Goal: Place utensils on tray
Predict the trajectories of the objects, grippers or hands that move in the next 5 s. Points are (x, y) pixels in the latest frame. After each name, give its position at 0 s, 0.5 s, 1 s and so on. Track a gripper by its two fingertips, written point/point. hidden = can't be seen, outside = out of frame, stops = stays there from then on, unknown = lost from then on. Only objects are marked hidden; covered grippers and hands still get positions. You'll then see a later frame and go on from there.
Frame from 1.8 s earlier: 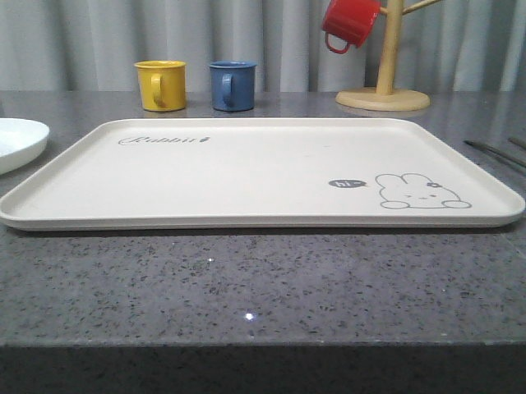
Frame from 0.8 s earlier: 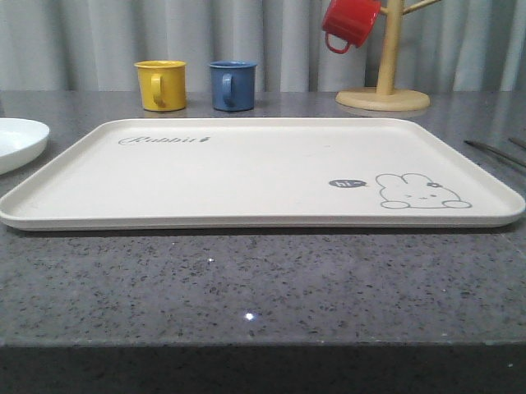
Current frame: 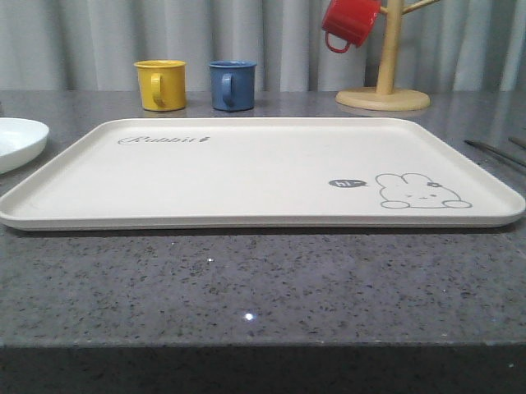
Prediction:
white plate: (18, 145) (18, 145) (18, 145) (18, 145) (19, 144) (27, 85) (72, 62) (119, 108) (165, 153) (183, 171) (183, 171)
robot's left gripper: outside outside outside outside outside outside (27, 44)/(28, 44) (106, 138)/(109, 137) (88, 101)/(116, 97) (35, 18)/(68, 26) outside

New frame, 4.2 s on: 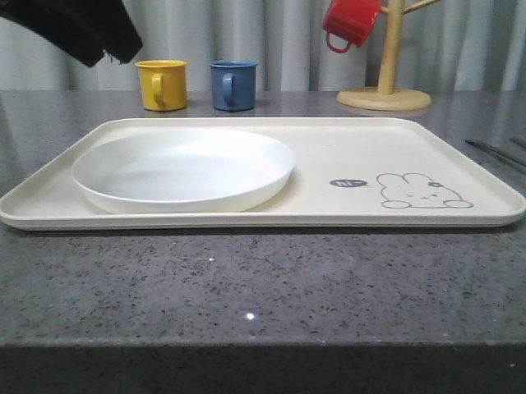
metal fork: (501, 154) (501, 154) (501, 154) (501, 154) (501, 153) (496, 112) (429, 136) (362, 161) (353, 172) stops
robot's left gripper: (96, 42)/(124, 41) outside/(8, 17) outside outside outside outside outside outside stops
robot's right gripper: outside outside outside outside outside outside (401, 113)/(408, 115) (362, 152)/(368, 154) (351, 143)/(374, 153) (486, 82)/(516, 81) outside

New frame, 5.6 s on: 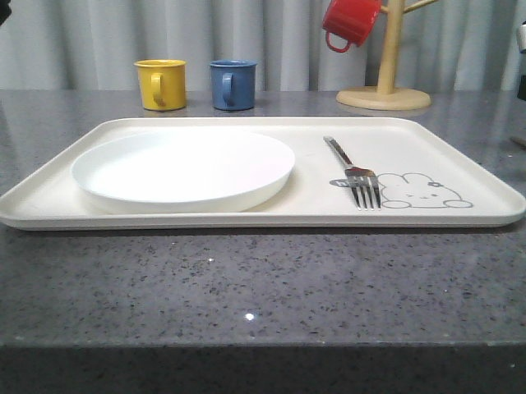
pair of metal chopsticks: (519, 143) (520, 142) (517, 143) (480, 122) (420, 141) (395, 165) (394, 167) stops
robot's right gripper: outside outside outside outside (413, 141)/(428, 145) (398, 160)/(421, 167) outside outside outside outside outside

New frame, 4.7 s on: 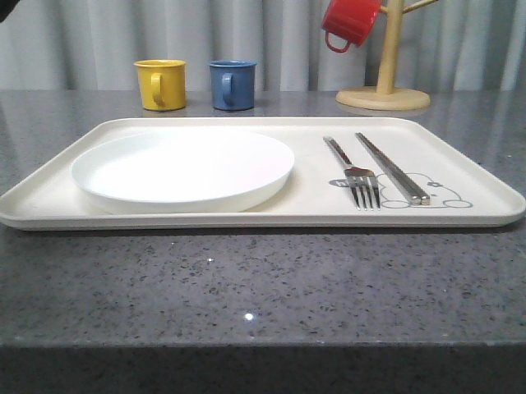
metal spoon: hidden (496, 114) (441, 167) stops
robot's right gripper: outside (504, 114)/(511, 115) (438, 156)/(446, 158) (443, 93)/(470, 96) outside outside outside outside stops

